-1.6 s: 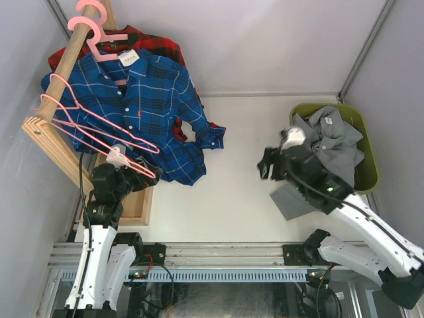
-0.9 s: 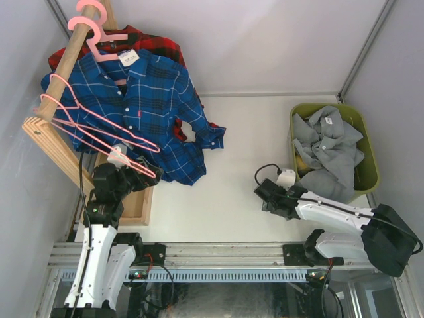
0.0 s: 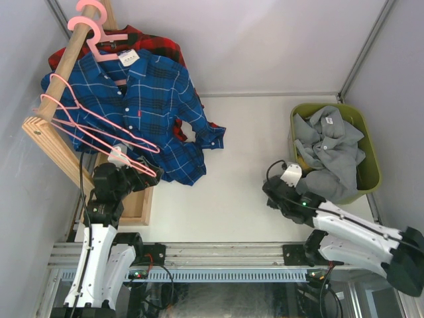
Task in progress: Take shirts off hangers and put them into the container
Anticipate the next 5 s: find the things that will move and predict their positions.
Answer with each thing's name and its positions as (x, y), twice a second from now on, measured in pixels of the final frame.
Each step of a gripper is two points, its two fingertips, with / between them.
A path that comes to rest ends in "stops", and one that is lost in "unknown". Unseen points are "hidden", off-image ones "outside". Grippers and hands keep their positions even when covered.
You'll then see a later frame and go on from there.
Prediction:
gray shirt: (327, 155) (329, 149) (329, 146) stops
thin pink wire hanger: (89, 136) (89, 136) (89, 136) (89, 136) (89, 136) (89, 136) (89, 138) (86, 140) (81, 140) (78, 140) (74, 139)
robot's left gripper: (144, 176)/(162, 170) (144, 176)/(162, 170) (144, 176)/(162, 170) (144, 176)/(162, 171) (144, 176)/(162, 171) (144, 176)/(162, 171) (135, 180)/(154, 172) (116, 185)/(136, 173) (114, 182)/(133, 170) (131, 184)/(148, 174) (133, 184)/(150, 174)
robot's right gripper: (272, 196)/(272, 196) (291, 158)/(292, 158) (339, 132)/(339, 132) (310, 146)/(321, 150) (324, 168)/(338, 176) (321, 154)/(322, 154) (314, 156)/(324, 162) (294, 138)/(314, 141) (233, 136)/(248, 128) (190, 89)/(204, 81) (161, 78)/(173, 68)

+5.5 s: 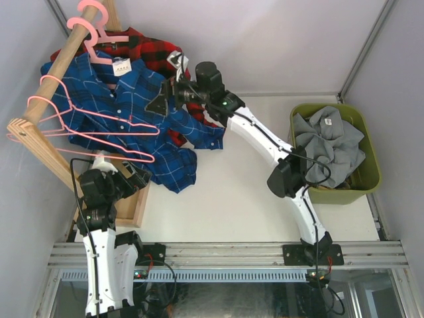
blue plaid shirt: (132, 121) (132, 122) (133, 121) (137, 122) (138, 124) (140, 125) (149, 124) (161, 121) (184, 123) (203, 147) (219, 171)
thick pink plastic hanger: (103, 72) (100, 76) (101, 76) (100, 74) (99, 75) (102, 76) (115, 74) (136, 69) (172, 68) (202, 111) (230, 156)
robot's left gripper: (133, 183)/(150, 173) (133, 183)/(150, 173) (133, 183)/(150, 173) (133, 183)/(150, 173) (133, 183)/(150, 173) (133, 183)/(150, 173) (133, 183)/(150, 173) (133, 183)/(150, 173) (134, 182)/(150, 173) (151, 185)/(168, 178) (182, 186)/(197, 185)
robot's right gripper: (145, 109)/(156, 99) (144, 101)/(147, 95) (150, 93)/(151, 92) (146, 87)/(146, 86) (142, 85)/(143, 85) (145, 73)/(146, 72) (147, 68)/(148, 67) (155, 57)/(155, 57) (214, 67)/(216, 66) (260, 115)/(261, 115) (268, 151)/(269, 150)

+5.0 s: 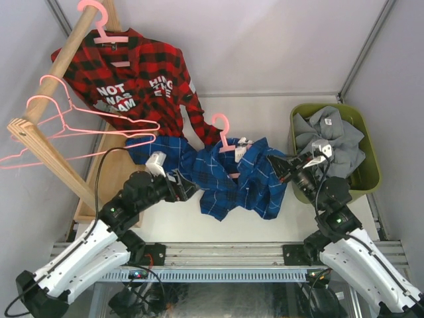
blue plaid shirt: (220, 173) (219, 179) (216, 181) (216, 182) (216, 183) (216, 177) (215, 164) (213, 157) (210, 168) stops
thick pink plastic hanger: (232, 160) (231, 176) (230, 179) (230, 178) (229, 178) (229, 163) (228, 139) (228, 123) (228, 140) stops
robot's left gripper: (184, 186)/(199, 186) (204, 178)/(219, 184) (221, 168)/(231, 171) (217, 164)/(229, 165) (221, 162)/(229, 163) (229, 150)/(229, 150) (241, 118)/(241, 118) (235, 105)/(235, 105) (231, 122)/(231, 122) (230, 121)/(230, 121) (227, 119)/(227, 119)
robot's right gripper: (268, 153)/(269, 153) (269, 172)/(270, 172) (272, 177)/(273, 176) (272, 177)/(273, 177) (272, 178)/(273, 177) (279, 173)/(280, 172) (284, 164)/(300, 159) (303, 155)/(322, 147) (266, 154)/(276, 151) (269, 152)/(269, 152) (285, 157)/(286, 157)

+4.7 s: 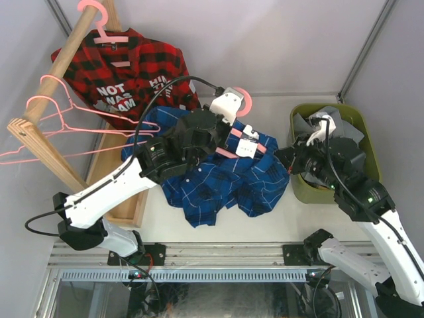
thick pink plastic hanger: (227, 137) (227, 140) (228, 140) (224, 135) (223, 135) (222, 136) (229, 135) (243, 139) (252, 146) (255, 148) (264, 147)
thin pink wire hanger: (70, 138) (71, 140) (72, 139) (73, 140) (75, 140) (77, 140) stops
robot's left gripper: (229, 120)/(229, 120) (229, 122)/(229, 122) (230, 125)/(230, 125) (221, 117)/(221, 117) (221, 116)/(221, 116) (223, 118)/(223, 118) (218, 117)/(224, 120) (207, 119)/(230, 131) (237, 140)/(250, 150) (232, 135)/(232, 135) (214, 126)/(214, 126)
robot's right gripper: (276, 151)/(276, 151) (290, 164)/(291, 164) (292, 167)/(293, 167) (293, 167)/(304, 166) (282, 167)/(293, 161) (271, 165)/(274, 163) (270, 169)/(270, 168) (288, 177)/(289, 177) (292, 184)/(293, 183) (295, 189)/(296, 189) (302, 192)/(302, 192)

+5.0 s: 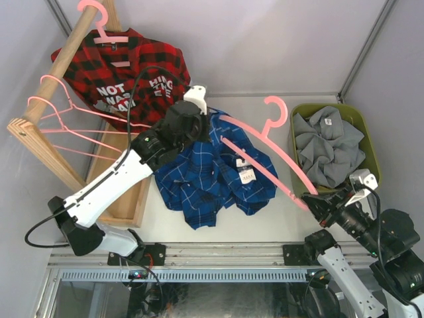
thick pink plastic hanger: (264, 147) (285, 137) (275, 118) (232, 116) (169, 110) (116, 87) (89, 83) (90, 92) (92, 92) (94, 92) (96, 91)
robot's left gripper: (212, 126)/(212, 126) (205, 127)/(205, 127) (224, 156)/(231, 161) (200, 163)/(213, 174) (192, 182)/(203, 194) (193, 184)/(204, 197) (190, 183)/(205, 198) (189, 182)/(204, 196) (189, 183)/(206, 198) stops
robot's right gripper: (302, 193)/(303, 192) (321, 192)/(321, 192) (308, 168)/(309, 167) (276, 155)/(277, 155) (225, 136)/(226, 136) (173, 107)/(173, 106) (151, 103)/(152, 103) (151, 112)/(154, 107) (201, 115)/(213, 104) (230, 151)/(247, 150) (230, 166)/(249, 166)

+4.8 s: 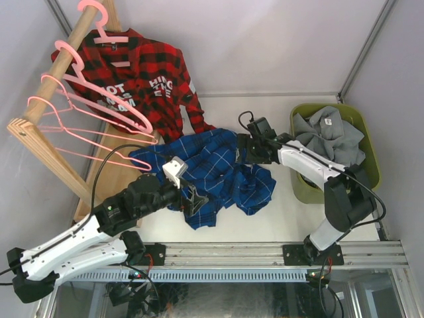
blue plaid shirt: (210, 174) (206, 176) (209, 180) (212, 182) (215, 184) (215, 184) (217, 184) (227, 158) (275, 141) (315, 125) (330, 114)
robot's right gripper: (236, 161)/(255, 162) (218, 185)/(235, 181) (240, 181)/(240, 180) (257, 162)/(258, 162) (224, 199)/(244, 190) (221, 192)/(243, 186) (229, 190)/(235, 188) (253, 167)/(255, 167) (295, 142)/(297, 142) (329, 122)/(332, 122) (367, 119)/(370, 120)

